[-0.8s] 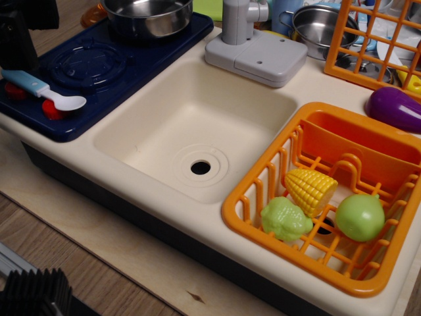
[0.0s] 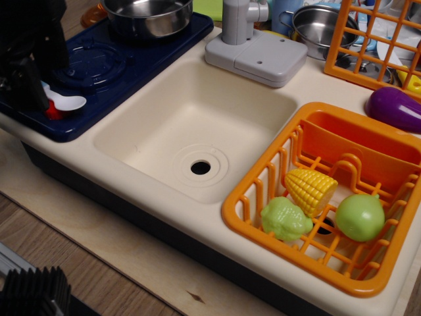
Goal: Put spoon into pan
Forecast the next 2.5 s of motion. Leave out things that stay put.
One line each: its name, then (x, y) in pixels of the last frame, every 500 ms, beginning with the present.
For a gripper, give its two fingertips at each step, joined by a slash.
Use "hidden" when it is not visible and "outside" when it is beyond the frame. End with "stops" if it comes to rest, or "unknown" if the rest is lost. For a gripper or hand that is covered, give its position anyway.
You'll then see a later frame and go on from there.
white spoon with blue handle: (43, 90) (48, 90) (49, 94) (56, 72) (74, 32) (89, 0)
black robot gripper: (41, 111)/(61, 68) (37, 120)/(55, 81) (36, 114)/(47, 87) outside outside outside

